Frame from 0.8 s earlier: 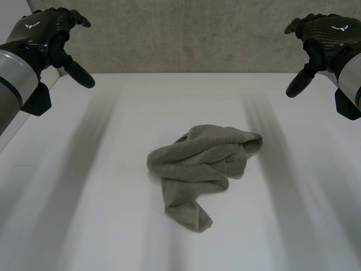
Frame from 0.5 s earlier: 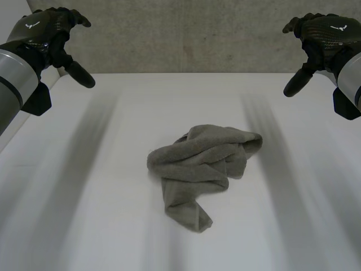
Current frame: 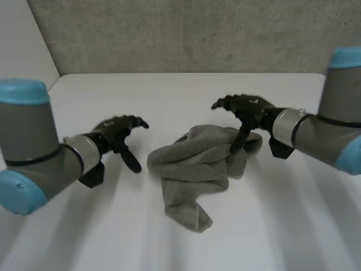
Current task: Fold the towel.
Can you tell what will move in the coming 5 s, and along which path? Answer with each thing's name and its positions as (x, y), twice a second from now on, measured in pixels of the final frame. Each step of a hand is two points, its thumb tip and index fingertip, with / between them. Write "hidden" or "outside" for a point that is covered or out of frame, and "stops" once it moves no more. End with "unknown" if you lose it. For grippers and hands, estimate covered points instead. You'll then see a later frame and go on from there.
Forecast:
gray towel: (200, 167) (208, 155) (194, 158) (191, 163) (189, 163) (201, 168) (216, 172) (224, 170) (233, 168) (234, 150) (217, 115)
left robot hand: (139, 171)/(148, 127) (164, 152)/(166, 133) (139, 136)/(144, 120) (128, 174)/(138, 153) (125, 195)/(137, 171) (127, 190)/(135, 175) (133, 186)/(139, 175) (141, 183)/(148, 170) (149, 181)/(157, 164) (148, 134)/(155, 118) (132, 99)/(139, 84)
right robot hand: (232, 151)/(212, 108) (234, 122)/(225, 103) (253, 187)/(221, 142) (235, 178)/(202, 139) (212, 165)/(191, 141) (236, 174)/(221, 153) (264, 174)/(250, 152) (275, 162)/(263, 143) (287, 150)/(276, 134) (277, 122)/(266, 108) (271, 98)/(259, 83)

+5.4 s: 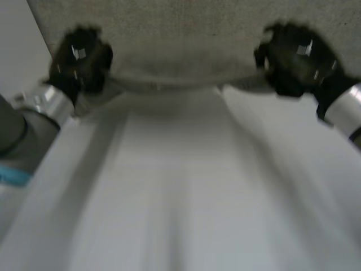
gray towel: (183, 68) (192, 105) (199, 134) (201, 136) (201, 101) (197, 76) (195, 126) (198, 143) (196, 142) stops
left robot hand: (102, 88)/(108, 71) (103, 130)/(109, 113) (104, 164)/(111, 147) (99, 149)/(106, 133) (90, 125)/(98, 111) outside (70, 118)/(77, 102) (79, 124)/(85, 112) (90, 124)/(96, 113) (93, 125)/(100, 104) (90, 126)/(101, 89)
right robot hand: (271, 82)/(259, 66) (286, 114)/(276, 101) (300, 140)/(292, 129) (295, 130)/(287, 120) (285, 117)/(275, 108) outside (300, 130)/(290, 117) (296, 130)/(287, 119) (283, 125)/(275, 113) (283, 127)/(271, 107) (287, 132)/(270, 95)

